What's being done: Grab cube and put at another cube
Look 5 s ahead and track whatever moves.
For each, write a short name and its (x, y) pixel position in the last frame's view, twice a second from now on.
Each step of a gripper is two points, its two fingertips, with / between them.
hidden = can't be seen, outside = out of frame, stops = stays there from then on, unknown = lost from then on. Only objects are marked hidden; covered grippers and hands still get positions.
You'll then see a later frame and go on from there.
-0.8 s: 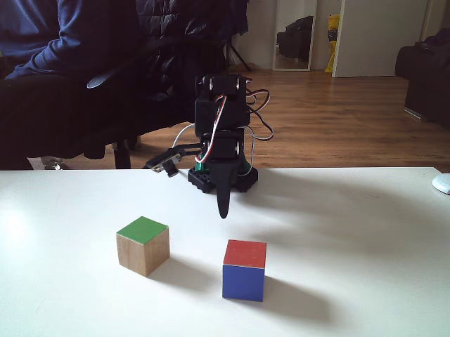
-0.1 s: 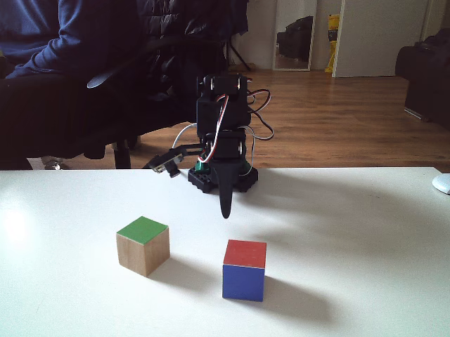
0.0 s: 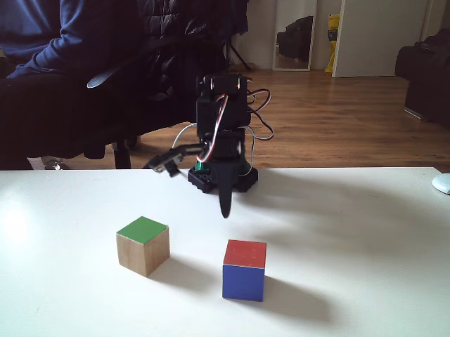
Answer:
wooden cube with green top: (143, 246) (143, 246) (143, 246) (143, 246) (142, 247) (142, 247) (145, 240) (154, 221) (183, 171) (220, 186) (237, 202)
black robot gripper: (226, 217)/(226, 212) (196, 196)/(204, 192) (154, 213)/(180, 205) (121, 233)/(162, 221) (119, 249)/(161, 230) (127, 258)/(163, 238) (132, 251)/(165, 233) (145, 231)/(172, 216) (178, 176)/(192, 170) (220, 196)/(223, 187) (239, 214)/(238, 203)

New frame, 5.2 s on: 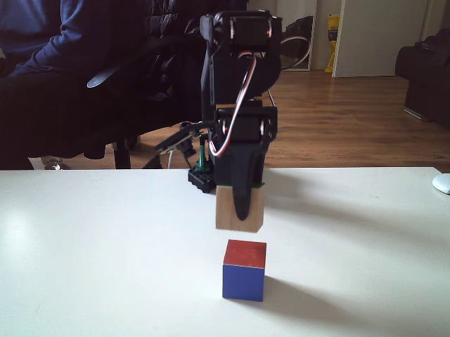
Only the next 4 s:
wooden cube with green top: (240, 208) (243, 217) (247, 222) (247, 228) (246, 234) stops
black robot gripper: (242, 220)/(240, 208) (246, 229)/(244, 216) (249, 237)/(247, 221) (249, 243)/(247, 226) (247, 242)/(249, 223) (242, 212)/(246, 198) (234, 158)/(235, 151) (234, 179)/(234, 175) (232, 212)/(232, 207)

